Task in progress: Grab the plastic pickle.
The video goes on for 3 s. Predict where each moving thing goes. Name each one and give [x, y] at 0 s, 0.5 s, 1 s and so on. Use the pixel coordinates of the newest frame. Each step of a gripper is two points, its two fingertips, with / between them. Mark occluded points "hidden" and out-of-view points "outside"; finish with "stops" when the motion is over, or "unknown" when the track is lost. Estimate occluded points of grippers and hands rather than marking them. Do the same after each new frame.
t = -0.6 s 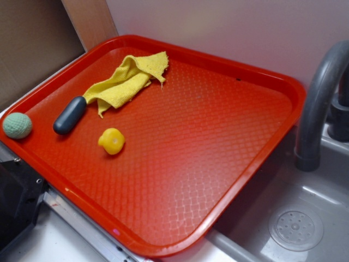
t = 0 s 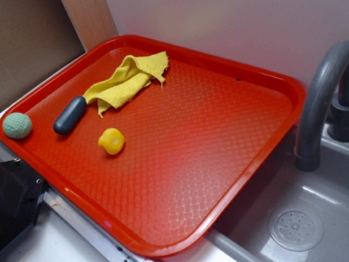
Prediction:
dark green plastic pickle: [70, 115] [70, 115] [70, 115] [70, 115] [64, 115] [62, 115] [55, 114]
robot's right gripper: outside outside/[17, 61] [25, 76]/[63, 79] [45, 92]/[81, 98] [46, 103]/[80, 108] [57, 107]/[81, 110] [54, 103]/[74, 108]

